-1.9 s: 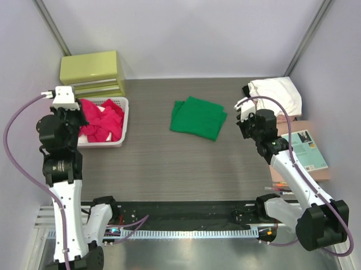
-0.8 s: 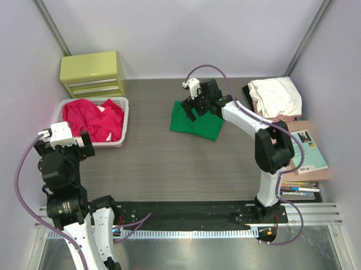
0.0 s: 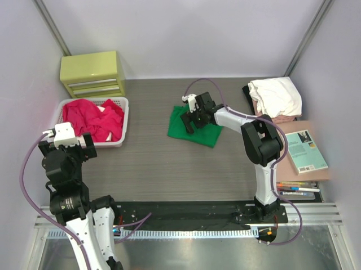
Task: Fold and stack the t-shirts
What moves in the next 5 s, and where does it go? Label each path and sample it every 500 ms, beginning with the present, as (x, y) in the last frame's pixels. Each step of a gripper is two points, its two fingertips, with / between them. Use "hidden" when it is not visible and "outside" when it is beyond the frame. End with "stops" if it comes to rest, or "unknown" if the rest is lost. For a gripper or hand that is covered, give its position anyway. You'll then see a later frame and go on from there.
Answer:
folded green t-shirt: (196, 125) (166, 156) (162, 160) (162, 160) (162, 160) (155, 161) (145, 163) stops
robot's left gripper: (59, 143)/(87, 138) (62, 144)/(89, 139) (63, 145)/(90, 140) (66, 147)/(92, 142) (67, 147)/(93, 142) (67, 147)/(93, 142) (67, 147)/(93, 142) (70, 146)/(96, 142) (72, 145)/(97, 142) stops
robot's right gripper: (187, 132)/(200, 122) (161, 166)/(169, 152) (147, 166)/(153, 151) (154, 165)/(160, 149) (175, 158)/(183, 143) (169, 160)/(177, 146) (156, 162)/(163, 147) (176, 134)/(188, 115) (235, 87)/(254, 81) (266, 71)/(285, 71) (259, 101)/(276, 103)

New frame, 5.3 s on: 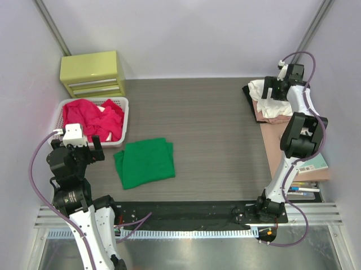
stack of white, pink and black shirts: (273, 100) (273, 100) (273, 100) (270, 100) (249, 97) (230, 100) (227, 109) (225, 113) stops
robot's left gripper: (73, 145)/(99, 142) (73, 145)/(99, 142) (74, 144)/(99, 142) (74, 144)/(99, 142) (73, 145)/(98, 142) (73, 145)/(98, 142) (73, 145)/(98, 142) (81, 145)/(105, 145) (103, 138)/(121, 142) (131, 147)/(142, 146) (117, 140)/(134, 143)
robot's right gripper: (262, 97)/(280, 99) (270, 85)/(288, 87) (264, 99)/(281, 102) (262, 100)/(279, 103) (239, 96)/(255, 96) (220, 105)/(235, 102) (218, 118)/(232, 113) (226, 95)/(243, 86) (228, 143)/(243, 132) (204, 148)/(214, 135) (194, 157)/(202, 143)

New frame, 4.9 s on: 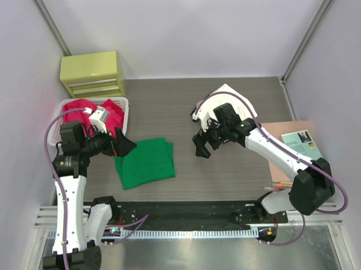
folded green t-shirt: (145, 163) (145, 163) (145, 163) (145, 163) (145, 163) (145, 163) (145, 163) (145, 163) (146, 163) (156, 161) (164, 158)
stack of white, pink and black shirts: (225, 113) (225, 113) (225, 114) (233, 115) (247, 115) (250, 115) stops
robot's left gripper: (120, 140)/(136, 143) (109, 139)/(128, 142) (105, 140)/(126, 143) (104, 141)/(125, 145) (104, 141)/(125, 145) (104, 142)/(125, 145) (104, 142)/(125, 145) (100, 142)/(121, 144) stops
robot's right gripper: (196, 155)/(205, 140) (202, 142)/(213, 128) (213, 108)/(228, 99) (224, 110)/(239, 104) (245, 110)/(262, 107) (245, 99)/(263, 91) (188, 165)/(195, 150) (159, 171)/(163, 154) (145, 168)/(149, 151) (158, 172)/(162, 156) (168, 166)/(173, 150)

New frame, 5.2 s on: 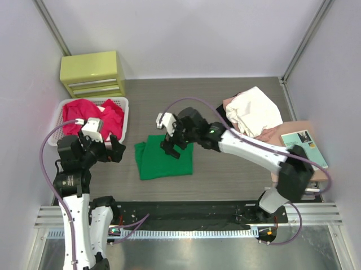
white laundry basket with red clothes: (91, 122) (91, 122) (92, 120) (93, 118) (94, 115) (94, 115) (94, 115) (95, 115) (97, 116) (100, 118) (104, 120)
robot's left gripper: (105, 142)/(125, 146) (135, 148)/(147, 146) (130, 151)/(143, 146) (127, 155)/(142, 150) (138, 160)/(153, 156) (136, 159)/(152, 156) (132, 157)/(149, 155) (138, 155)/(153, 152) (142, 154)/(156, 150) (153, 151)/(153, 151) (157, 156)/(157, 156)
robot's right gripper: (166, 152)/(173, 133) (203, 134)/(216, 119) (203, 159)/(214, 147) (201, 161)/(212, 149) (202, 160)/(213, 149) (196, 159)/(206, 148) (195, 158)/(205, 148) (189, 158)/(197, 150) (184, 158)/(192, 151) (184, 155)/(184, 155) (186, 153)/(186, 153)

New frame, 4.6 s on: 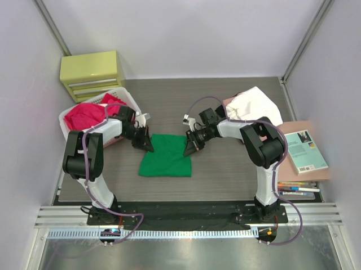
folded green t-shirt: (166, 155) (171, 158) (173, 150) (179, 139) (193, 129) (211, 118) (222, 119) (230, 120) (225, 125) (190, 141) (170, 153)
robot's left gripper: (154, 151)/(154, 151) (158, 155)/(158, 155) (155, 148)/(155, 148) (166, 136)/(166, 136) (180, 125)/(180, 125) (193, 115)/(193, 115) (206, 108)/(206, 108) (209, 119)/(210, 119) (203, 123)/(203, 124) (168, 141)/(168, 141) (150, 151)/(150, 151)
robot's right gripper: (184, 156)/(185, 155) (186, 150)/(186, 150) (188, 148)/(188, 147) (199, 137)/(199, 137) (214, 126)/(214, 126) (234, 116)/(234, 116) (246, 114)/(247, 114) (254, 118)/(254, 118) (247, 122)/(247, 122) (208, 137)/(208, 137) (184, 148)/(185, 147)

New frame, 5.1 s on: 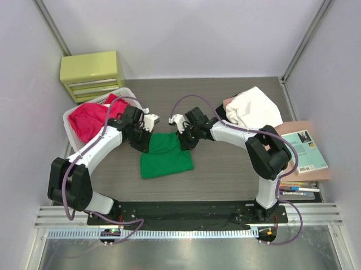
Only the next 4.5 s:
folded green t-shirt: (166, 156) (160, 155) stops
stack of white, pink and black shirts: (250, 115) (250, 115) (250, 115) (250, 115) (250, 115) (250, 115) (247, 125) (244, 140) (244, 144) (244, 144)
robot's left gripper: (147, 151)/(148, 151) (139, 153)/(140, 153) (122, 149)/(132, 154) (99, 136)/(115, 140) (95, 139)/(112, 142) (95, 139)/(112, 142) (95, 140)/(112, 143) (98, 140)/(115, 144) (107, 142)/(122, 147) (131, 153)/(142, 157)
robot's right gripper: (182, 149)/(182, 148) (174, 149)/(179, 141) (196, 142)/(207, 128) (238, 109)/(257, 105) (249, 101)/(268, 101) (248, 110)/(265, 111) (246, 119)/(264, 116) (242, 140)/(259, 135) (246, 105)/(267, 97) (212, 128)/(226, 118)

